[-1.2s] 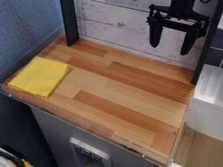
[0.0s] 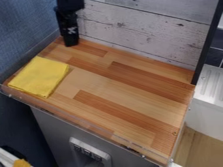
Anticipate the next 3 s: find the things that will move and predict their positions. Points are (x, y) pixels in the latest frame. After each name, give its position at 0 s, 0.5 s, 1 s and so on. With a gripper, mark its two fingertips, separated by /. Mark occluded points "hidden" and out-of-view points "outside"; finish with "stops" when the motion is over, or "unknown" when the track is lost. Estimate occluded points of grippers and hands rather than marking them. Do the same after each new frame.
black robot gripper: (70, 38)/(72, 45) (46, 35)/(45, 42) (41, 44)/(39, 52) (36, 54)/(34, 61) (36, 63)/(34, 70) (37, 73)/(36, 78) (50, 72)/(50, 77)

